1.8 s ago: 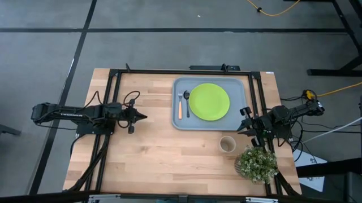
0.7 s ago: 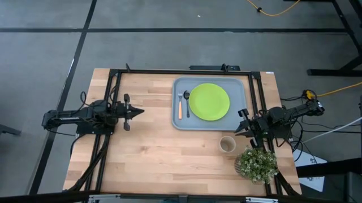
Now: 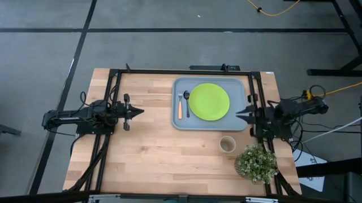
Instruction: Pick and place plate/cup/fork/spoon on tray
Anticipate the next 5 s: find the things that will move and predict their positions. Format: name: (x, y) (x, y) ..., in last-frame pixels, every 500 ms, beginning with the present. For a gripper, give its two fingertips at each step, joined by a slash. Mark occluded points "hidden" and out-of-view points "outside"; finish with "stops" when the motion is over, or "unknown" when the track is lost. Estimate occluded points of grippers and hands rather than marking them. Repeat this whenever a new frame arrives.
beige cup: (227, 144) (227, 144) (227, 144) (227, 144) (227, 144) (227, 144) (227, 144) (227, 144) (227, 144) (226, 131) (225, 115)
robot's right gripper: (236, 116)/(236, 114) (223, 122)/(223, 120) (223, 118)/(224, 117) (222, 123)/(223, 121) (221, 125)/(222, 123) (217, 125)/(218, 123) (222, 131)/(224, 126) (228, 139)/(228, 133) (226, 140)/(226, 134) (225, 134)/(226, 132) (224, 124)/(224, 124)

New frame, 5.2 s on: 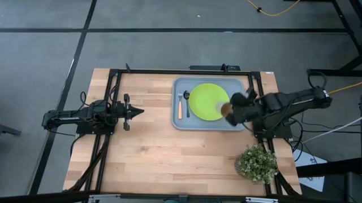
beige cup: (225, 109) (236, 85) (236, 84) (236, 87) stops
robot's right gripper: (231, 103)/(231, 103) (245, 82)/(245, 82) (239, 83)/(239, 83) (239, 85)/(239, 85) (239, 83)/(240, 83) (240, 85)/(241, 85) (240, 85)/(241, 85) (239, 84)/(243, 84) (242, 84)/(246, 84) (232, 90)/(235, 89) (220, 105)/(220, 103)

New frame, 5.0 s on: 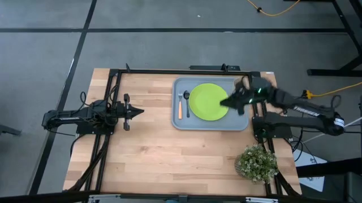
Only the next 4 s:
robot's right gripper: (220, 105)/(220, 103) (225, 132)/(222, 129) (227, 130)/(225, 126) (230, 130)/(228, 126) (228, 124)/(227, 120) (224, 119)/(224, 115) (227, 116)/(227, 112) stops

